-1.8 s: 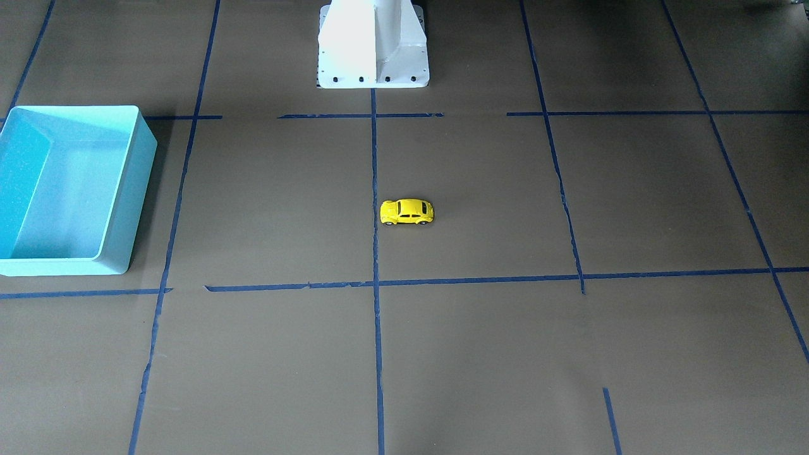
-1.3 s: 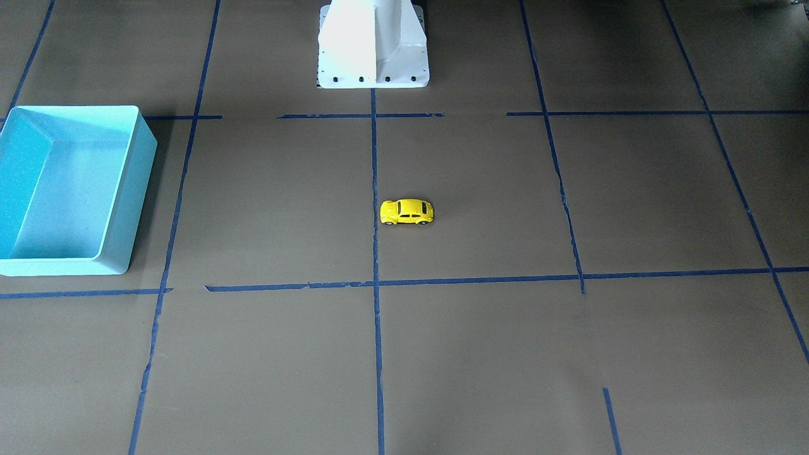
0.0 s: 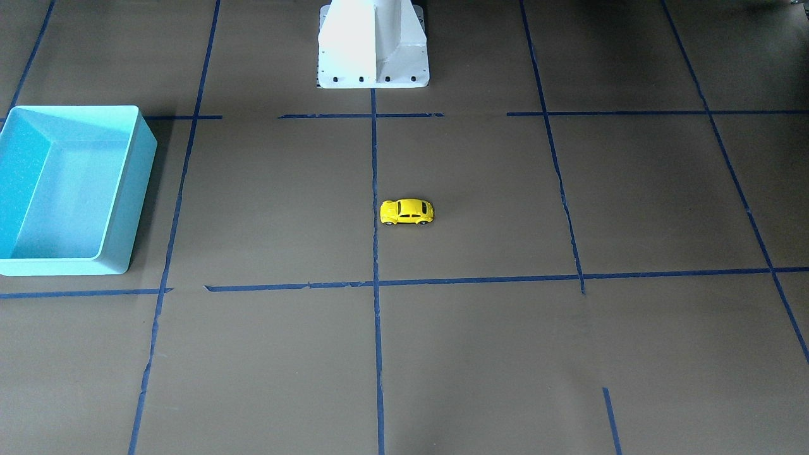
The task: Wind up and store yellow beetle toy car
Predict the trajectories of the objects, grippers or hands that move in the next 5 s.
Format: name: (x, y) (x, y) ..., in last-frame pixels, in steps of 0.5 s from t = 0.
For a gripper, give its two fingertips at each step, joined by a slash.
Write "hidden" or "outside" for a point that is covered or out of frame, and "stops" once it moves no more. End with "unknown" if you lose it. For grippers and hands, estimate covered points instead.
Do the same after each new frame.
robot's left gripper: outside outside outside/(808, 158) (798, 189)/(746, 167) (706, 210)/(658, 178) (561, 208)/(530, 168) (477, 211)/(467, 169) (427, 206)/(427, 166) (400, 214)/(402, 175) (400, 218)/(400, 181) (402, 221)/(403, 186)

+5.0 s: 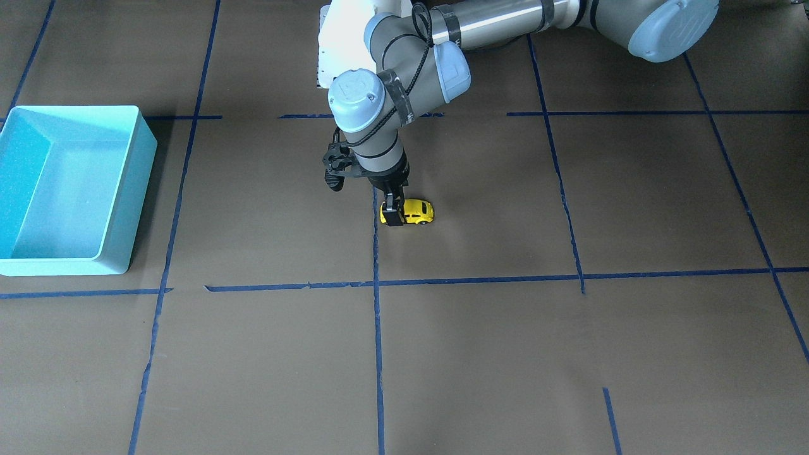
yellow beetle toy car: (407, 211) (407, 211) (407, 211) (402, 206) (398, 201) (393, 196) (382, 192) (371, 188) (376, 187) (390, 186) (405, 186)
robot's left gripper: (402, 221)/(403, 186) (401, 221)/(402, 189) (400, 221)/(401, 192) (400, 223)/(401, 196) (397, 217)/(398, 199) (384, 204)/(386, 186) (364, 195)/(366, 177) (356, 194)/(358, 176) (362, 194)/(363, 176) (378, 194)/(379, 176) (397, 192)/(397, 175)

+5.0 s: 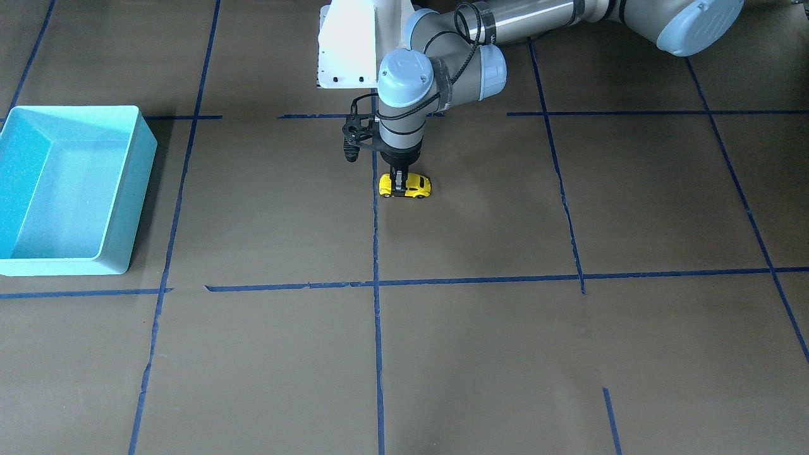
yellow beetle toy car: (406, 186) (396, 184) (360, 183) (268, 183) (201, 183) (190, 183) (179, 183) stops
robot's left gripper: (397, 192)/(398, 175) (401, 194)/(401, 174) (409, 200)/(409, 164) (419, 200)/(419, 164) (464, 209)/(457, 171) (607, 214)/(579, 175) (769, 192)/(719, 162) outside outside outside outside
robot's right gripper: outside outside outside outside outside outside outside (9, 149)/outside (150, 138)/(99, 172) (223, 124)/(198, 161) (215, 144)/(207, 180)

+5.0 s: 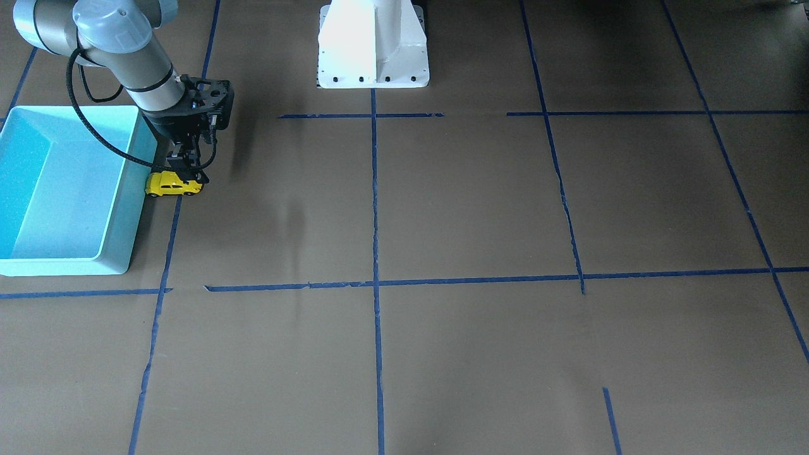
yellow beetle toy car: (174, 183) (174, 183) (174, 183) (174, 183) (174, 183) (175, 183) (175, 182) (176, 181) (144, 176) (110, 171) (84, 170)
robot's right gripper: (214, 144)/(206, 180) (199, 143)/(195, 179) (194, 144)/(192, 180) (186, 153)/(184, 189) (180, 160)/(177, 196) (182, 164)/(180, 200) (180, 163)/(178, 199) (185, 168)/(185, 184) (192, 159)/(192, 174) (176, 157)/(173, 175) (70, 150)/(65, 169)

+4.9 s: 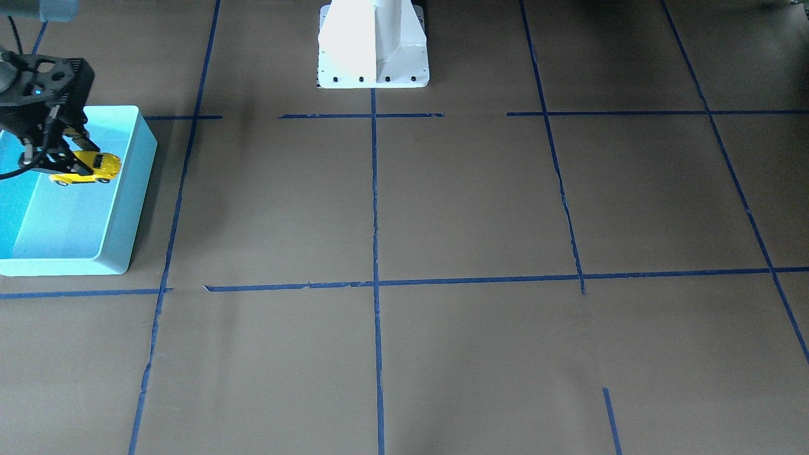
yellow beetle toy car: (86, 168) (77, 175) (69, 182) (73, 187) (84, 190) (92, 192) stops
robot's right gripper: (100, 153)/(95, 172) (49, 152)/(45, 170) (71, 168)/(67, 185) (84, 181)/(81, 197) (97, 183)/(94, 199) (105, 178)/(101, 198) (106, 162)/(97, 203) (46, 157)/(21, 201) outside outside outside

